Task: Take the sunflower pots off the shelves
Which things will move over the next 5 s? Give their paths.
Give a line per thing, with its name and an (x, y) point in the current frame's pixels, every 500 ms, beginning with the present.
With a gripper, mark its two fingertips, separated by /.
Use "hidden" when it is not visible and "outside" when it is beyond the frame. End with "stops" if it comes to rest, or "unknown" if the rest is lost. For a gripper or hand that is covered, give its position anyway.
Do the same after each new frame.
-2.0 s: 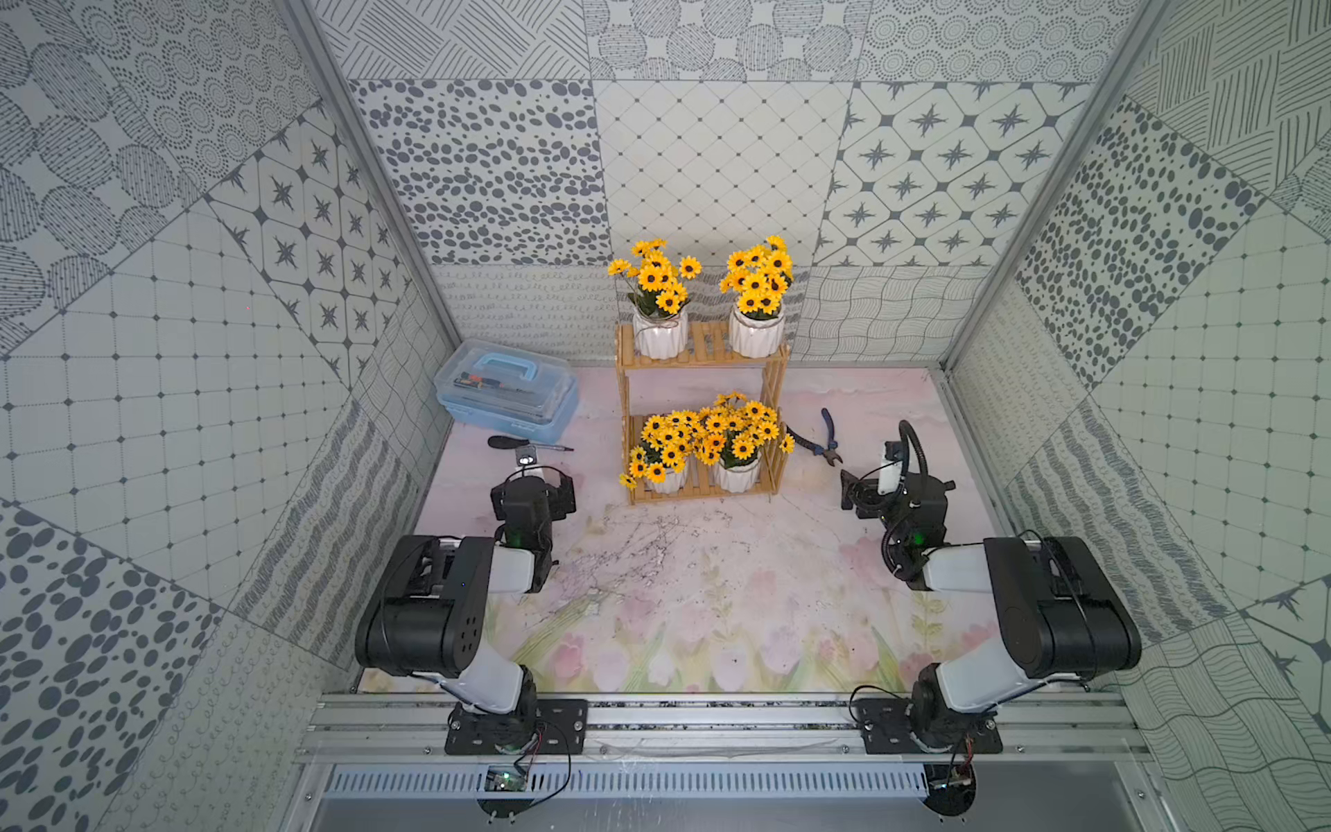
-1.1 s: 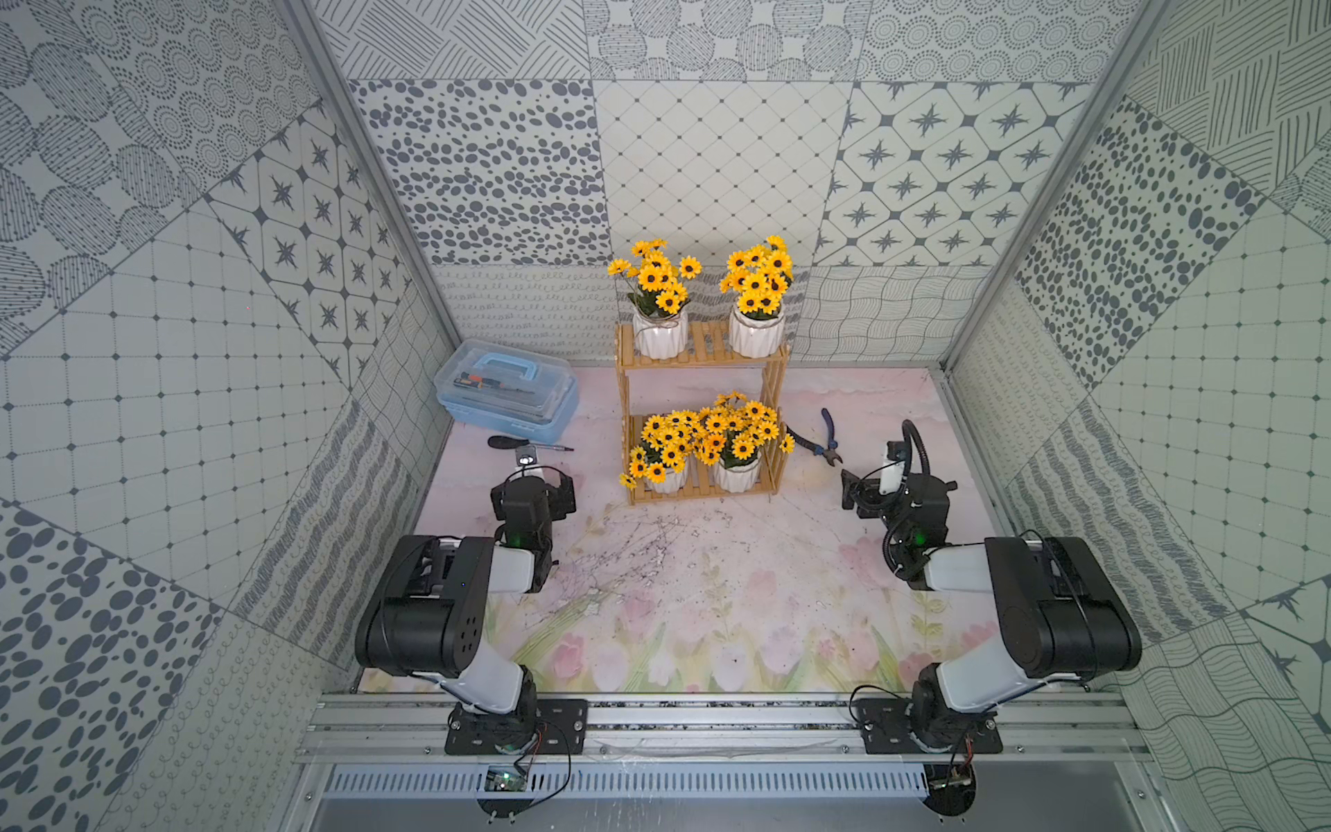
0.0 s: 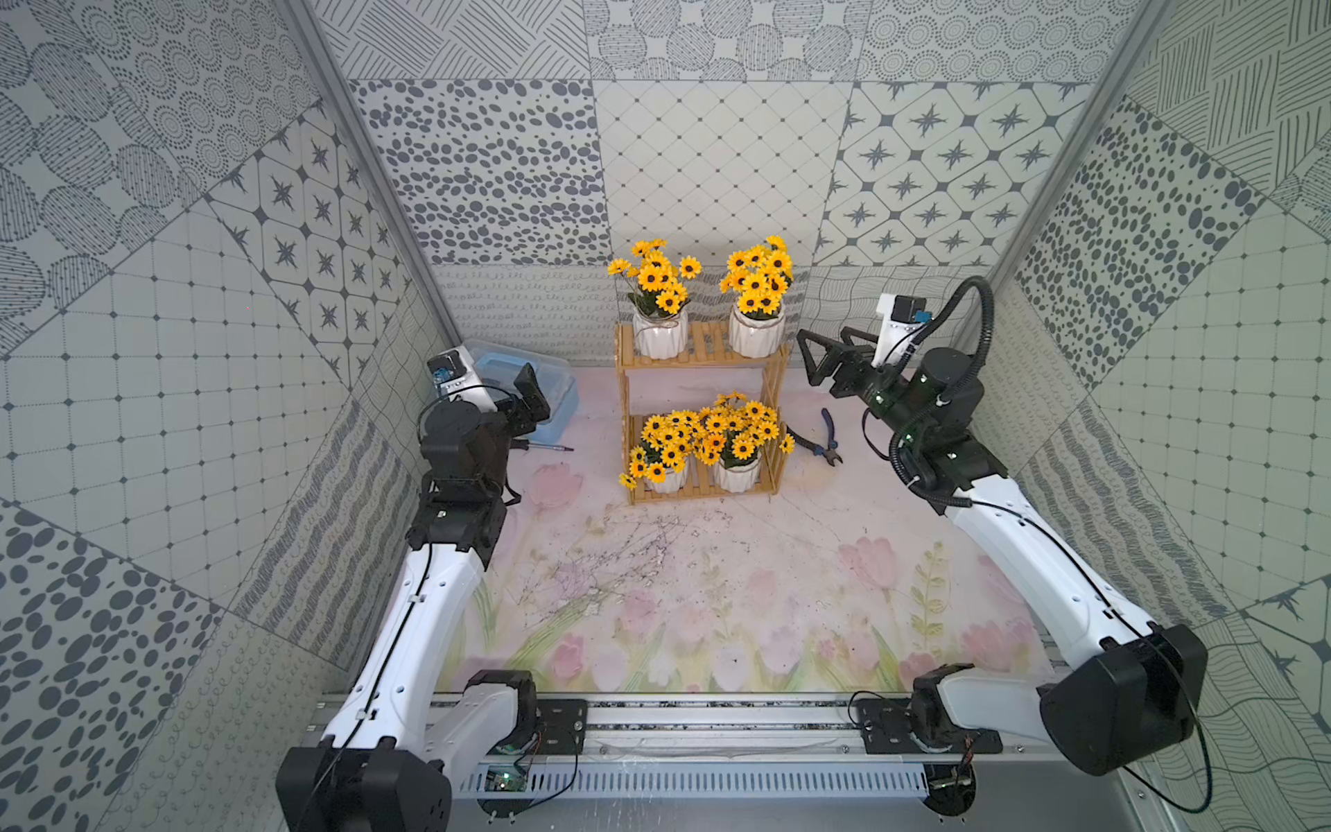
robot's left gripper: (472, 386)/(529, 368) (477, 381)/(532, 362) (505, 377)/(555, 361) (518, 370)/(568, 360) (516, 366)/(567, 358) stops
robot's right gripper: (802, 333)/(843, 332) (779, 408)/(820, 400) (764, 388)/(805, 376) (747, 377)/(787, 361) (745, 369)/(785, 352) (741, 358)/(782, 342) (738, 339)/(781, 322) (734, 330)/(777, 314) (728, 327)/(770, 309) stops

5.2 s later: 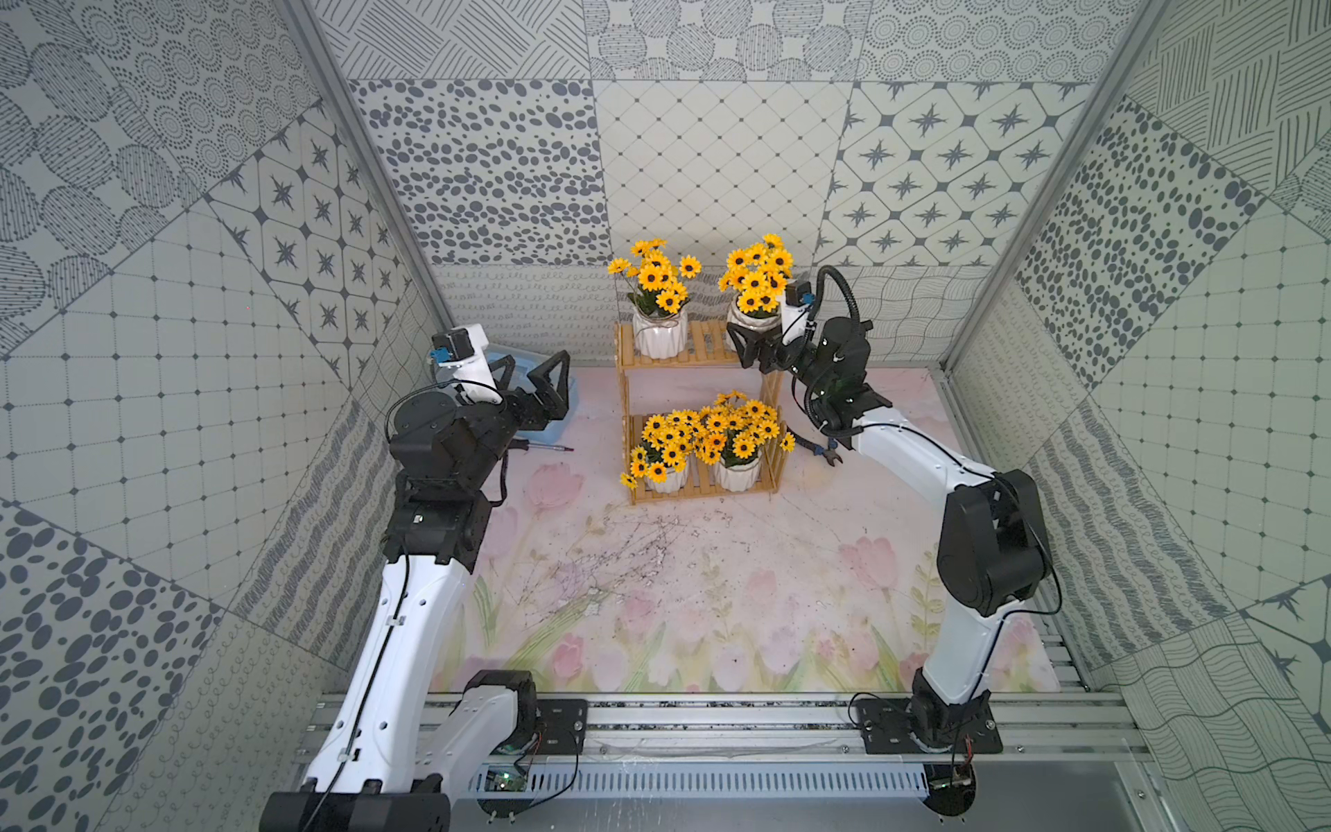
white sunflower pot: (757, 295) (755, 299) (755, 304) (751, 332) (740, 385) (729, 447) (720, 500) (704, 517) (693, 528) (686, 532) (684, 537)
robot's right gripper: (727, 326)/(766, 308) (725, 329)/(764, 310) (725, 339)/(763, 317) (727, 359)/(765, 332) (710, 423)/(747, 392) (706, 493)/(739, 460) (704, 538)/(734, 507) (690, 554)/(720, 524) (679, 563)/(710, 531) (669, 565)/(700, 531) (675, 574)/(706, 539)

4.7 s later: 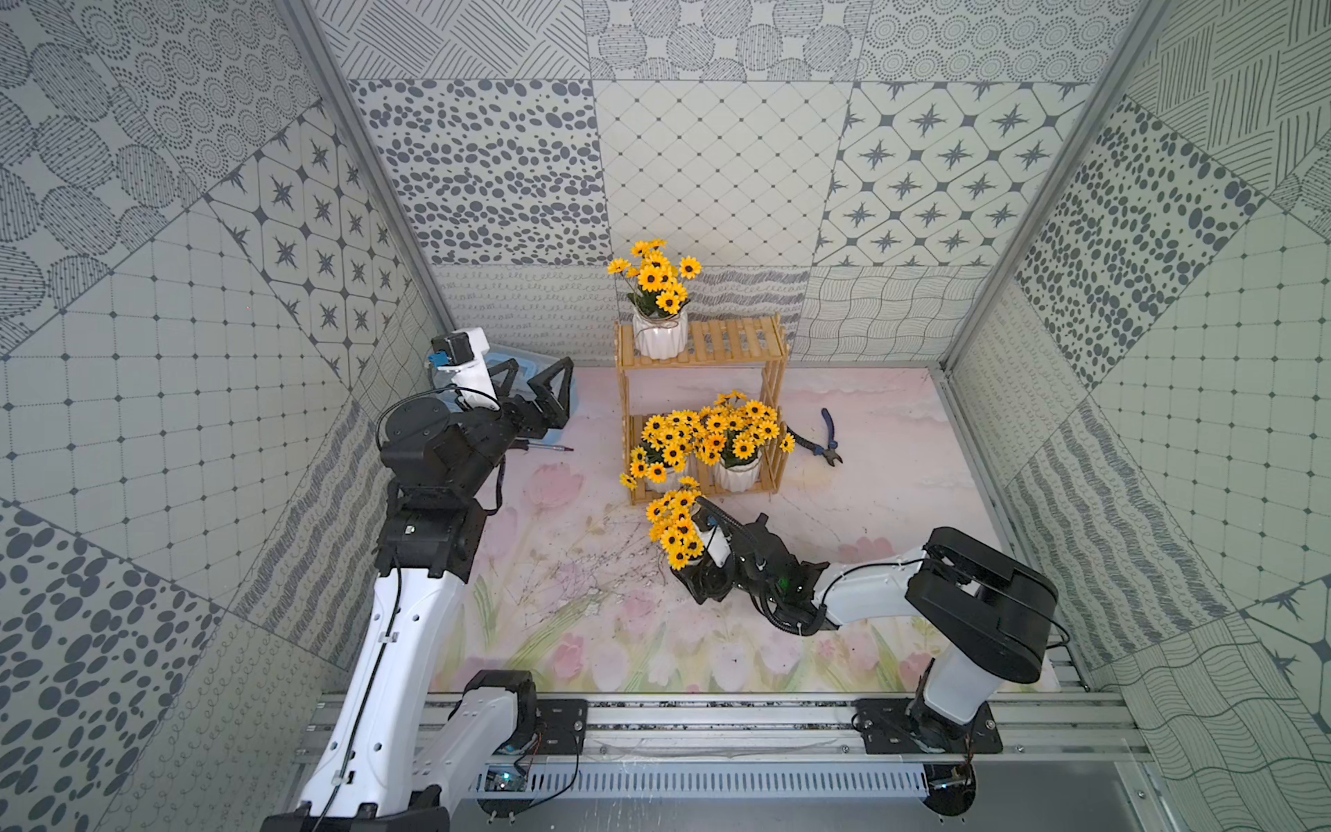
white sunflower pot: (684, 535) (684, 538) (688, 544) (695, 553) stops
robot's left gripper: (517, 362)/(569, 362) (517, 365)/(569, 365) (518, 368)/(570, 367) (519, 368)/(571, 367) (520, 369)/(571, 366) (525, 370)/(575, 366) (530, 368)/(578, 363) (543, 346)/(591, 346) (600, 345)/(645, 363) (624, 355)/(668, 377) (625, 352)/(669, 375)
robot's right gripper: (673, 570)/(704, 535) (675, 575)/(705, 540) (675, 579)/(705, 543) (681, 592)/(712, 554) (687, 594)/(718, 557) (695, 589)/(724, 551) (705, 574)/(730, 532) (719, 475)/(756, 448) (746, 368)/(792, 361) (764, 358)/(809, 355) (766, 358)/(810, 355)

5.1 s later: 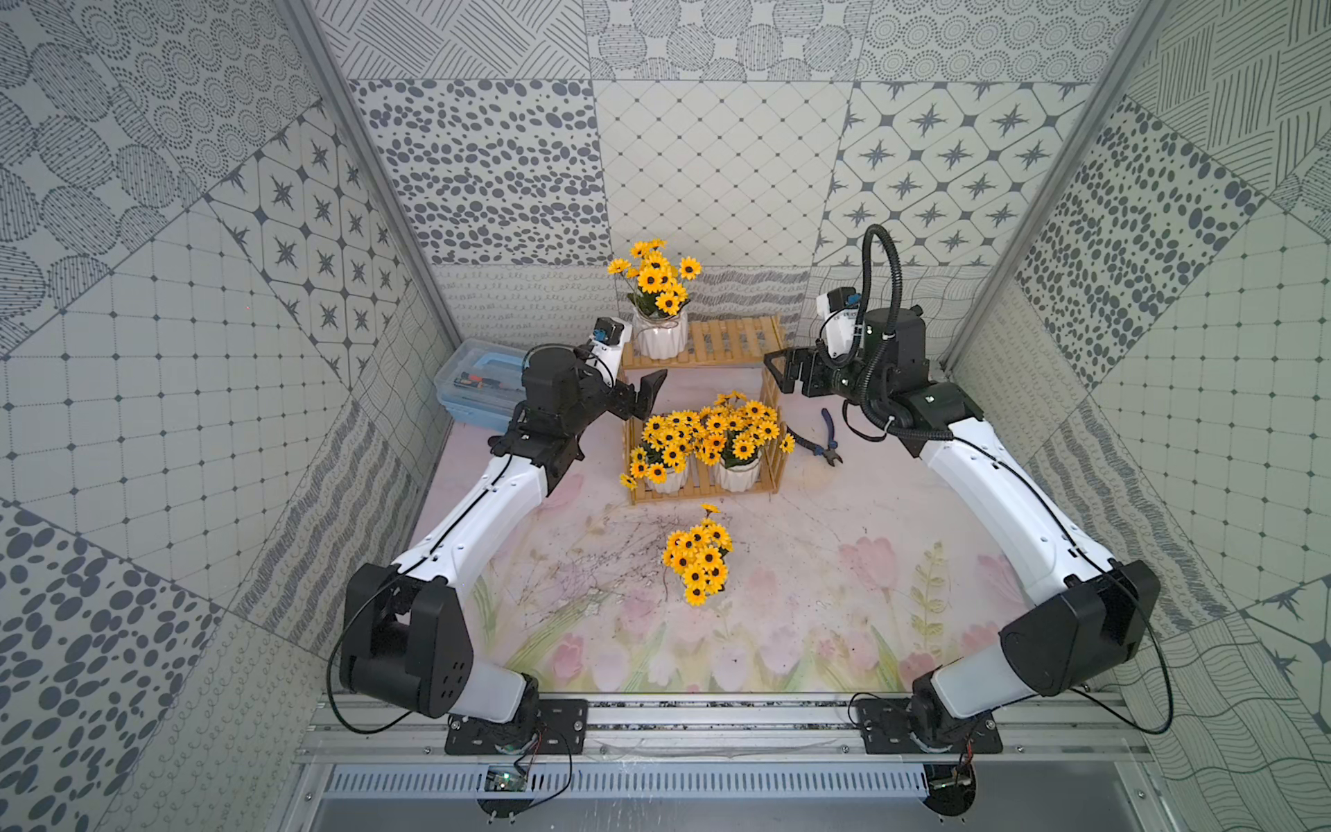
robot's left gripper: (621, 348)/(667, 372) (618, 337)/(666, 362) (626, 320)/(673, 346) (632, 313)/(677, 338) (641, 309)/(684, 332) (645, 306)/(688, 328) (649, 302)/(691, 324) (650, 305)/(690, 326) (649, 305)/(689, 326) (645, 299)/(687, 321) (629, 307)/(674, 331)
robot's right gripper: (767, 358)/(811, 355) (767, 360)/(812, 357) (771, 367)/(815, 365) (775, 367)/(819, 365) (778, 369)/(822, 366) (778, 369)/(822, 366) (777, 369)/(820, 366) (777, 374)/(821, 371) (778, 377)/(822, 373) (778, 382)/(821, 379) (776, 387)/(818, 384)

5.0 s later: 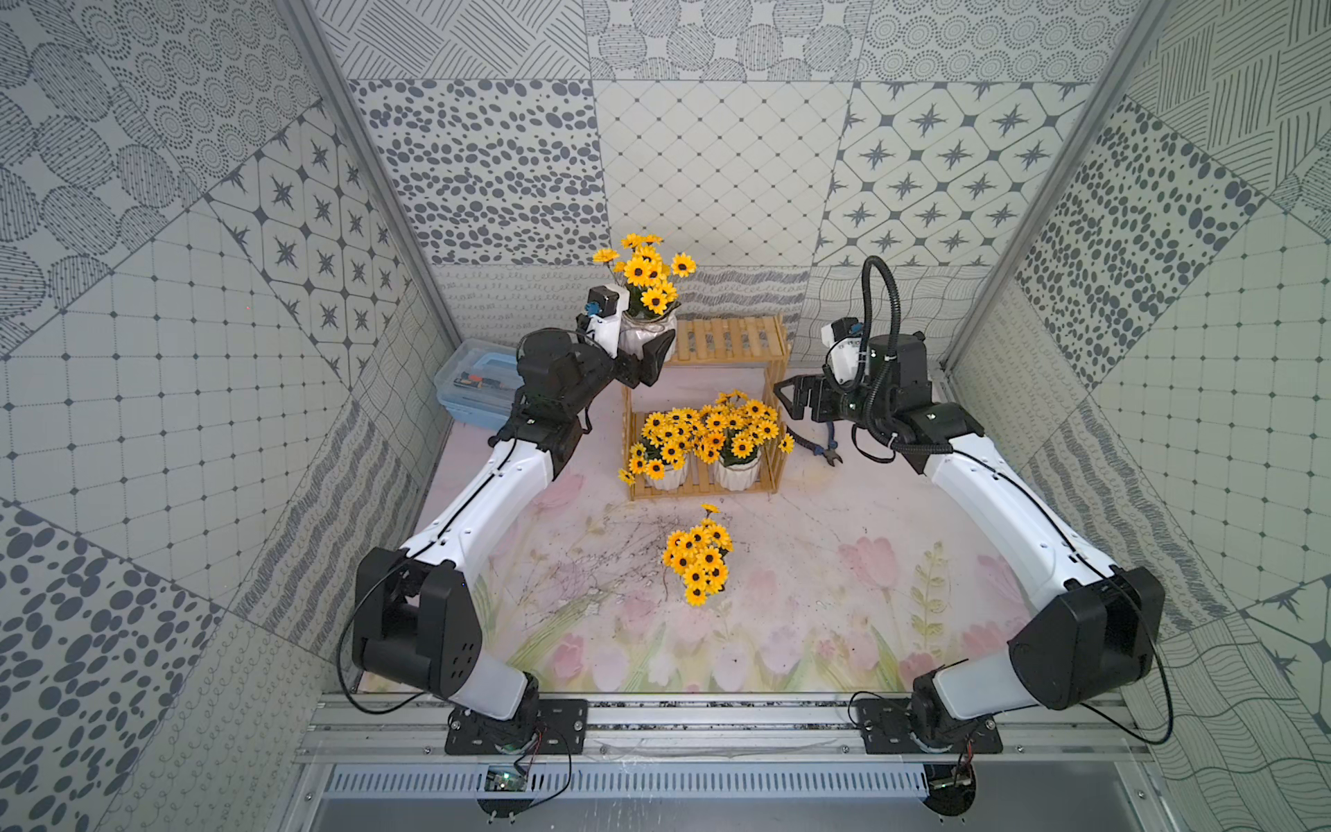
white sunflower pot: (647, 302) (601, 345) (574, 406) (565, 444) (555, 457) (560, 463) (572, 458) (576, 468) (578, 485) (583, 485) (589, 501)
robot's left gripper: (629, 307)/(674, 331) (580, 351)/(634, 376) (547, 414)/(604, 428) (541, 458)/(594, 463) (535, 475)/(586, 474) (541, 484)/(590, 481) (555, 477)/(601, 473) (565, 487)/(611, 484) (561, 507)/(608, 502) (567, 508)/(615, 502) (574, 524)/(622, 519)

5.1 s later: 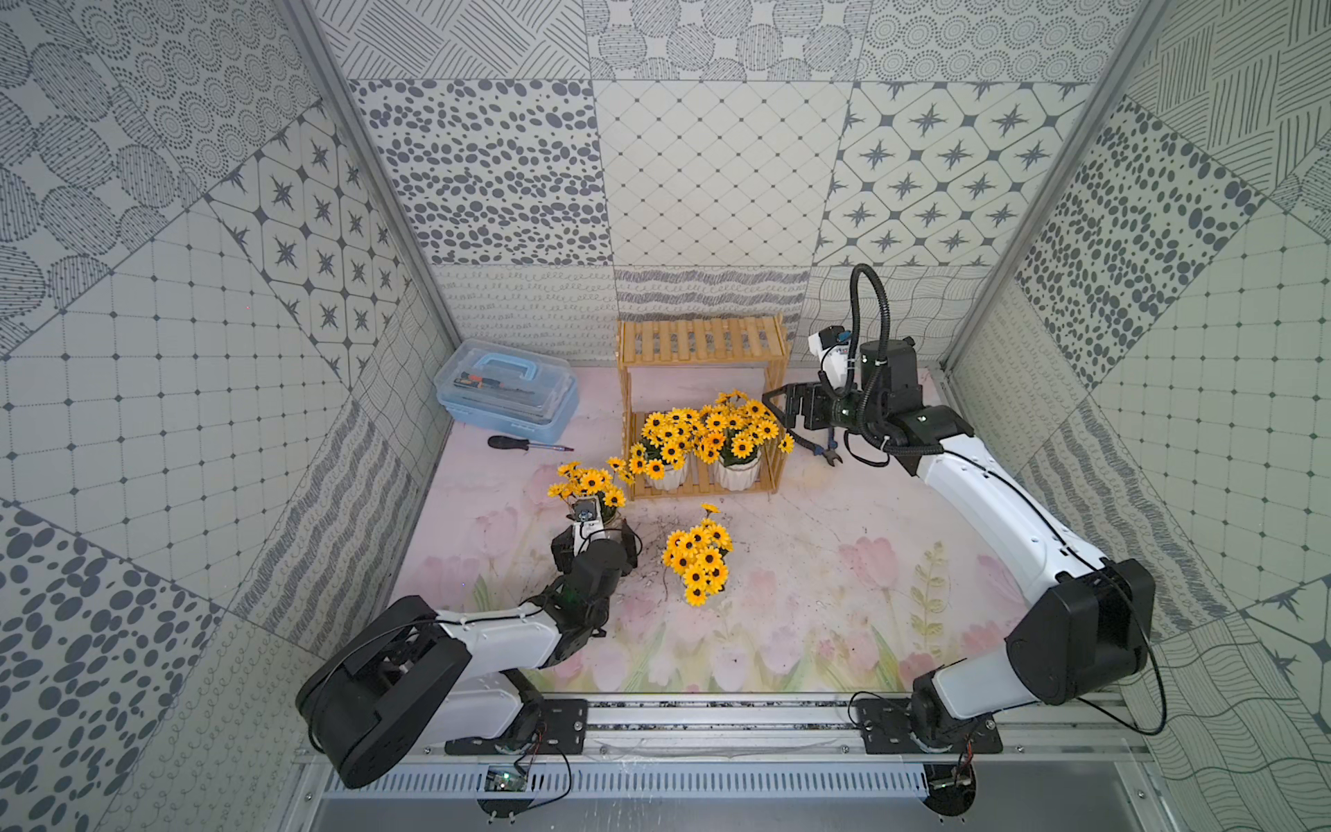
white sunflower pot: (591, 505) (591, 516) (588, 524) (583, 534) (575, 537) stops
robot's left gripper: (575, 527)/(624, 522) (577, 536)/(626, 530) (572, 546)/(621, 537) (563, 552)/(616, 540) (551, 549)/(605, 534) (533, 553)/(587, 532) (524, 547)/(580, 526) (522, 520)/(581, 503) (497, 463)/(560, 447) (508, 389)/(564, 378) (550, 408)/(594, 399)
robot's right gripper: (763, 399)/(802, 395) (761, 404)/(800, 400) (761, 404)/(800, 400) (761, 404)/(799, 400) (761, 404)/(799, 400) (760, 405)/(799, 401) (759, 406)/(798, 402) (742, 421)/(782, 410) (726, 466)/(769, 447) (714, 502)/(762, 487) (720, 509)/(768, 503)

